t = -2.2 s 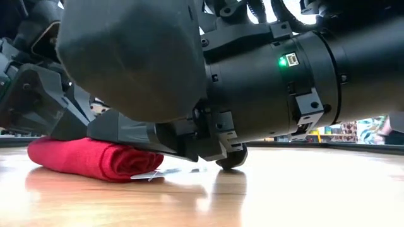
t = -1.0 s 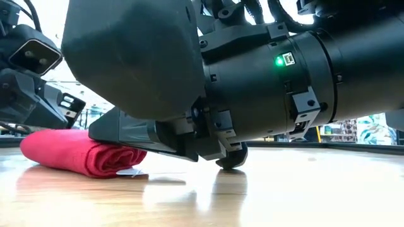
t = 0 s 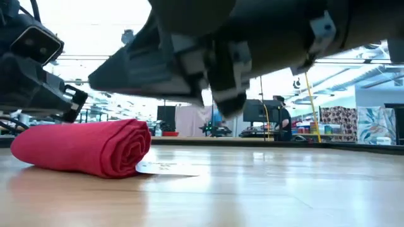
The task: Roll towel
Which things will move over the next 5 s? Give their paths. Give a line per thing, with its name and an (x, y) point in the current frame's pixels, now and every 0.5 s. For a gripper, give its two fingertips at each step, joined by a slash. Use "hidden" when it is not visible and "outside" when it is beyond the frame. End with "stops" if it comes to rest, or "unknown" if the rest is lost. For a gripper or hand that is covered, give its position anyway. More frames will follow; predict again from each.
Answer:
left gripper: (67, 110)/(73, 106) (86, 51)/(89, 48) (117, 44)/(119, 41) (138, 53)/(140, 49) (141, 66)/(143, 62) (145, 78)/(146, 75) (139, 82)/(141, 78) (133, 82)/(135, 79) (129, 80)/(130, 76) (125, 77)/(126, 74) (123, 78)/(124, 75)
right gripper: (90, 80)/(96, 83) (196, 34)/(200, 38) (263, 40)/(266, 44) (299, 58)/(301, 62) (303, 73)/(305, 76) (307, 88)/(308, 91) (306, 87)/(308, 90) (300, 83)/(302, 87) (298, 78)/(300, 81) (304, 73)/(306, 77) (312, 69)/(314, 72)

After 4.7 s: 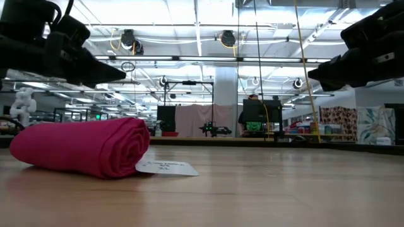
left gripper: (124, 77)/(125, 74) (123, 78)/(124, 75) (121, 79)/(123, 76) (116, 73)/(118, 70) (109, 64)/(111, 61) (105, 60)/(107, 57) (104, 59)/(106, 56) stops
right gripper: (308, 73)/(310, 76) (315, 65)/(317, 69) (323, 57)/(325, 60) (326, 52)/(328, 55) stops

